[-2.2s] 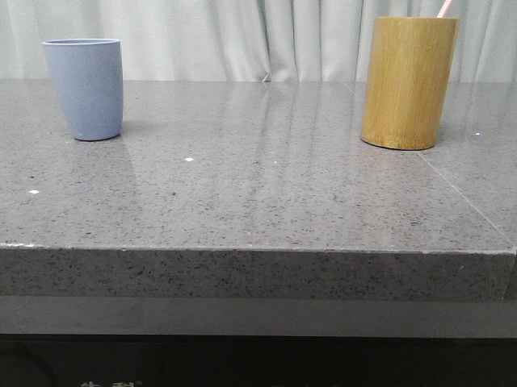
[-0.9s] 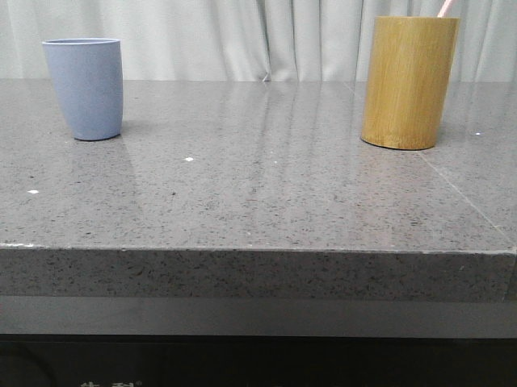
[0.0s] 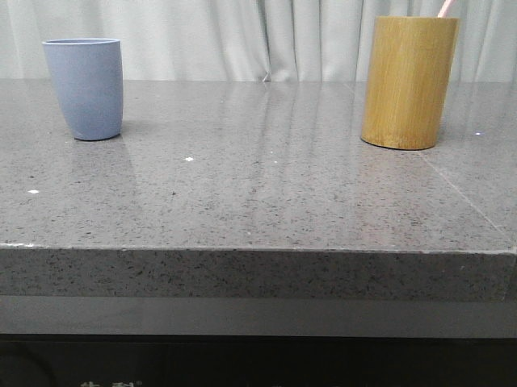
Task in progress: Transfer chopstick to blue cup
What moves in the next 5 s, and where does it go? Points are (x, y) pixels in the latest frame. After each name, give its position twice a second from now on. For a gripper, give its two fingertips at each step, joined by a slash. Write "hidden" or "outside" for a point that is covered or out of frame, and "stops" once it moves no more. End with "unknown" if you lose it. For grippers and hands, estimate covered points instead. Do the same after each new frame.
blue cup: (87, 88) (87, 88) (87, 88) (87, 88) (87, 88) (88, 88) (106, 68) (171, 66) (233, 71) (230, 80) (228, 88)
black gripper: outside outside outside outside outside (46, 69)/(57, 67) (63, 43)/(73, 41) (129, 40)/(139, 38) (192, 44)/(205, 43) (189, 46)/(218, 46) (187, 48)/(230, 50)

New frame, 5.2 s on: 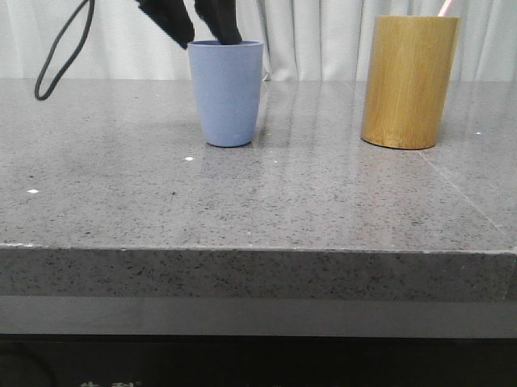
pink chopstick: (429, 39) (429, 39) (429, 39) (429, 39) (431, 28) (434, 10) hidden (236, 6) (226, 21) (221, 40) (221, 44)

